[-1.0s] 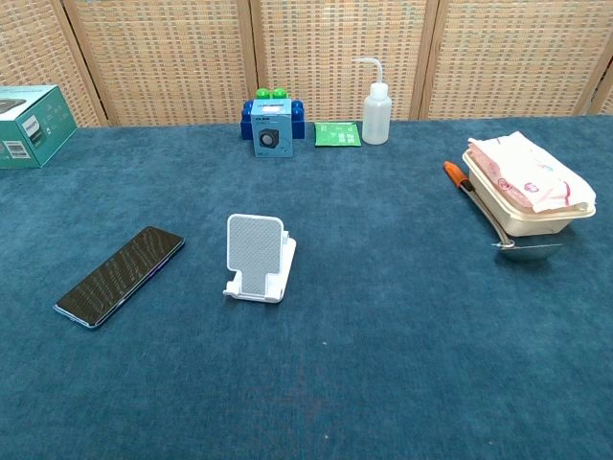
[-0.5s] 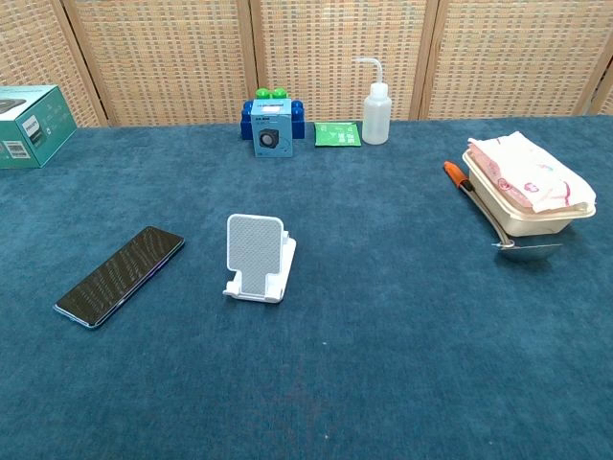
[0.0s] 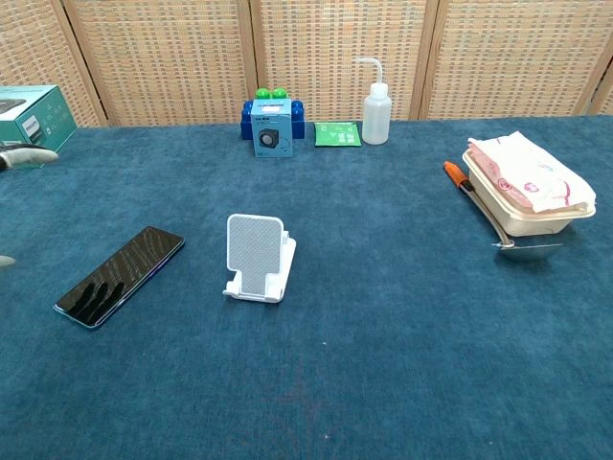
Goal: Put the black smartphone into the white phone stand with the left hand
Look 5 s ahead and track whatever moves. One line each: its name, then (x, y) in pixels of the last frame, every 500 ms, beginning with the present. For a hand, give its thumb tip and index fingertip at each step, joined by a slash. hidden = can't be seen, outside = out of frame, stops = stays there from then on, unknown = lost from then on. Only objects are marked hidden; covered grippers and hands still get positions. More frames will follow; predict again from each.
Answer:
black smartphone: (122, 275) (122, 275) (122, 275) (147, 282) (155, 285) (155, 285) (155, 285) (155, 285) (154, 285) (148, 288) (139, 287)
silver and black robot hand: (14, 261)/(57, 156) (56, 273)/(94, 176) (70, 286)/(110, 193) (105, 310)/(156, 215) (119, 324)/(188, 216) (85, 285)/(179, 211) (77, 272)/(180, 230) (99, 285)/(202, 254) (112, 289)/(213, 264) (114, 293)/(210, 273) (109, 290)/(195, 269)

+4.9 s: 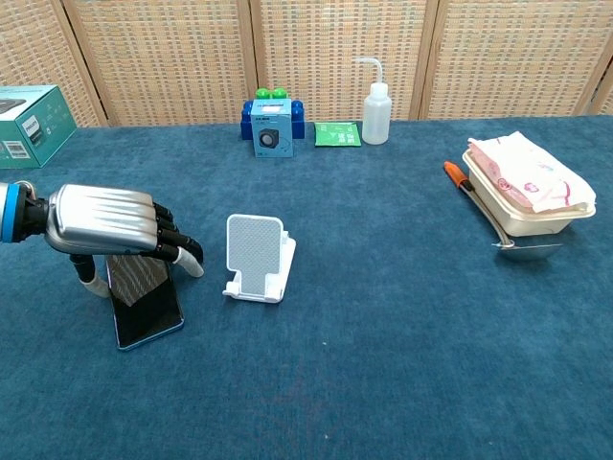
black smartphone: (141, 292) (129, 265) (143, 171) (185, 159) (229, 179) (252, 207) (256, 216) (257, 223) stops
silver and black robot hand: (111, 294)/(201, 274) (99, 273)/(170, 251) (112, 166)/(185, 151) (156, 154)/(226, 156) (199, 181)/(267, 194) (219, 215)/(287, 230) (224, 226)/(290, 241) (225, 235)/(291, 249) (221, 241)/(326, 255) (213, 176)/(344, 175) outside

